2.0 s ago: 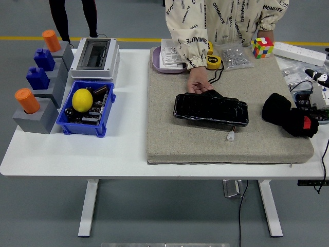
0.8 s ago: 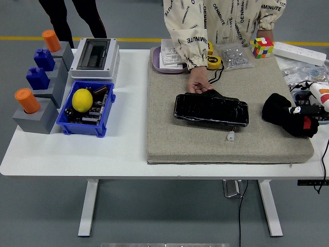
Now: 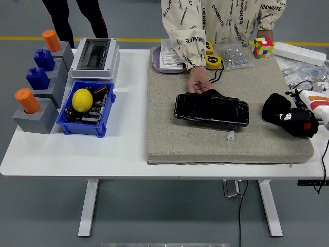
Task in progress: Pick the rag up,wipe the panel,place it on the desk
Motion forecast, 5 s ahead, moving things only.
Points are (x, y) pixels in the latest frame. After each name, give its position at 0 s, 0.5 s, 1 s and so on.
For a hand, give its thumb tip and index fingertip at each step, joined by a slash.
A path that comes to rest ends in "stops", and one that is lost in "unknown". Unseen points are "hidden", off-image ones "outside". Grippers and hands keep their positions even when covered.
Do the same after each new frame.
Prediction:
five-fingered robot hand: (275, 116)/(285, 94) (281, 117)/(294, 97) (278, 121)/(291, 101) (273, 120)/(286, 100) (267, 116)/(281, 99) (263, 118)/(278, 102) (267, 120)/(282, 103) (272, 123)/(284, 104) (277, 121)/(286, 105) (279, 120)/(288, 105) (281, 121)/(289, 106)

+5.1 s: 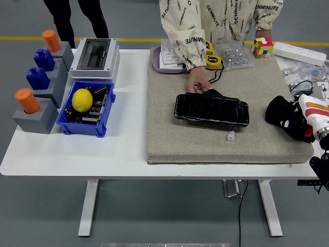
black rag with red patch: (292, 119) (294, 113) (286, 100) (266, 96) (258, 103) (243, 104) (216, 105) (194, 108) (195, 112) (219, 107) (249, 104)
five-fingered robot hand: (282, 121)/(289, 106) (284, 116)/(290, 100) (276, 103)/(283, 86) (258, 101)/(262, 84) (250, 108)/(252, 91) (234, 109)/(236, 91) (209, 109)/(208, 91) (188, 115)/(183, 97) (189, 119)/(185, 101) (211, 113)/(212, 95) (241, 110)/(244, 93)

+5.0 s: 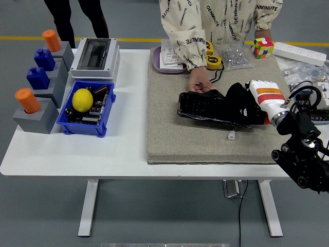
black rag with red patch: (249, 104) (260, 104) (242, 103) (211, 107) (190, 115) (195, 112) (221, 107) (250, 103) (262, 104) (249, 102) (226, 103)
five-fingered robot hand: (241, 110)/(244, 93) (251, 109)/(253, 92) (234, 109)/(235, 92) (205, 112)/(204, 94) (184, 122)/(178, 104) (189, 120)/(185, 101) (214, 113)/(214, 95) (241, 108)/(245, 91) (252, 109)/(256, 92) (241, 108)/(242, 90) (218, 110)/(216, 92)

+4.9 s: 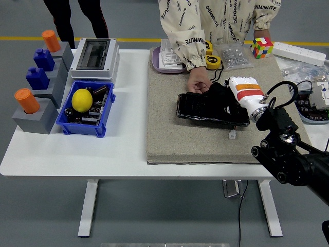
black rag with red patch: (232, 102) (200, 107) (189, 111) (200, 107) (227, 103) (258, 102) (283, 101) (290, 103) (291, 107) (291, 116) (290, 120)
five-fingered robot hand: (225, 108)/(224, 91) (193, 115)/(188, 97) (182, 118)/(175, 101) (192, 116)/(188, 97) (218, 110)/(218, 92) (249, 108)/(251, 91) (273, 107)/(278, 89) (280, 109)/(286, 91) (282, 113)/(288, 95) (283, 122)/(289, 104) (281, 126)/(287, 108)

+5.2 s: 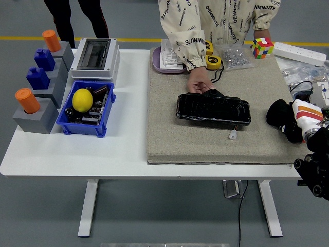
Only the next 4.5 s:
black rag with red patch: (289, 121) (289, 121) (291, 118) (293, 116) stops
five-fingered robot hand: (280, 127)/(286, 109) (272, 125)/(284, 108) (269, 122)/(284, 103) (271, 118)/(286, 99) (273, 114)/(287, 94) (275, 110)/(288, 90) (279, 103)/(293, 84) (292, 93)/(310, 74) (296, 86)/(315, 67) (296, 86)/(314, 66)
human hand on the right: (254, 44)/(258, 49) (254, 44)/(258, 49) (254, 44)/(258, 49) (255, 41)/(259, 46) (256, 37)/(261, 41) (257, 28)/(260, 31) (247, 18)/(249, 22) (223, 22)/(222, 29) (256, 67)/(257, 76) (270, 91)/(274, 97)

